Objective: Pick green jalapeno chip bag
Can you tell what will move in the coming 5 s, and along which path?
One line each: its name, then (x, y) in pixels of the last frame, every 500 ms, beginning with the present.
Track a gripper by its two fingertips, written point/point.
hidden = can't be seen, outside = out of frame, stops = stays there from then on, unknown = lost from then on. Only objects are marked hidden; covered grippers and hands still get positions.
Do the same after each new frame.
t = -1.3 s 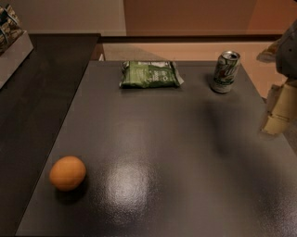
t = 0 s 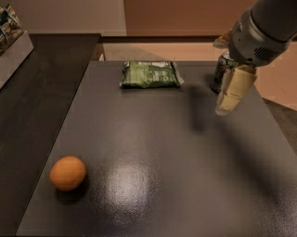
green jalapeno chip bag: (150, 75) (150, 75) (150, 75) (150, 75) (150, 75) (150, 75) (150, 75) (149, 74) (148, 71) (149, 66) (149, 61)
robot gripper with tan fingers: (221, 113)/(215, 44) (200, 103)/(194, 40) (182, 97)/(176, 40) (175, 93)/(169, 43) (167, 90)/(163, 47) (161, 88)/(159, 52) (160, 90)/(159, 58) (159, 86)/(159, 62) (159, 80)/(159, 69) (159, 74)/(159, 66) (159, 69)/(159, 62)

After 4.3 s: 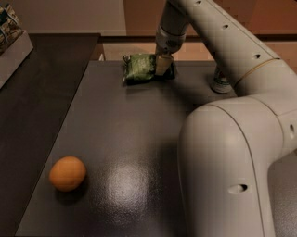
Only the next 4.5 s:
green jalapeno chip bag: (148, 68) (149, 62) (149, 56) (150, 51) (151, 48) (152, 48) (148, 47) (142, 45) (137, 41) (134, 37)
robot gripper with tan fingers: (159, 76)/(159, 68) (159, 71)/(159, 63) (159, 65)/(159, 57) (160, 60)/(159, 52) (162, 58)/(161, 50) (164, 58)/(162, 50) (161, 56)/(159, 47) (156, 53)/(154, 44) (152, 49)/(150, 40) (150, 45)/(148, 36)

